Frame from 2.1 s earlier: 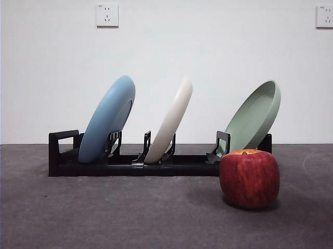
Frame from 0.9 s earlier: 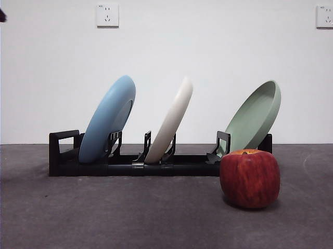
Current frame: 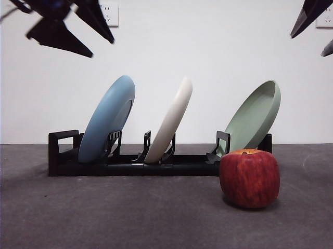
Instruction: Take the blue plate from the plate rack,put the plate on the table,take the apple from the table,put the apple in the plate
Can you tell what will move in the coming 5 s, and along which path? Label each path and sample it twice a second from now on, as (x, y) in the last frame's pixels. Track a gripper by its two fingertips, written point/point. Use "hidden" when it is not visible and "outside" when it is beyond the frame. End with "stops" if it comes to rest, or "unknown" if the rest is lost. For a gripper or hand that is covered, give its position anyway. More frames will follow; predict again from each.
blue plate: (107, 119) (107, 119) (99, 67) (69, 10) (54, 38) (103, 163) (124, 197) stops
red apple: (250, 178) (250, 178) (250, 178) (250, 178) (250, 178) (250, 178) (250, 178) (250, 178) (242, 155) (229, 113) (159, 104)
left gripper: (113, 43)/(92, 57) (133, 87)/(117, 92) (132, 73)/(126, 71) outside outside (153, 163)/(150, 158) (181, 152)/(164, 147) outside outside outside outside
right gripper: (291, 37)/(322, 56) (291, 37)/(322, 56) (292, 38)/(322, 56) (293, 39)/(323, 57) (294, 41)/(325, 59) (296, 44)/(328, 62) (294, 47)/(325, 69) (242, 91)/(286, 107) (211, 126)/(264, 128) (201, 116)/(254, 110) (130, 111)/(181, 114)

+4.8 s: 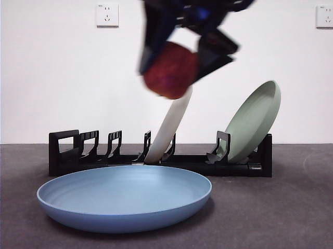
red apple: (170, 70) (141, 161) (142, 169) (139, 173) stops
right gripper: (142, 74)/(191, 83) (111, 174)/(162, 165) (112, 182)/(164, 170) (116, 143)/(169, 144) (136, 8)/(183, 34) outside (234, 88)/(237, 92) (231, 83)/(235, 87) stops

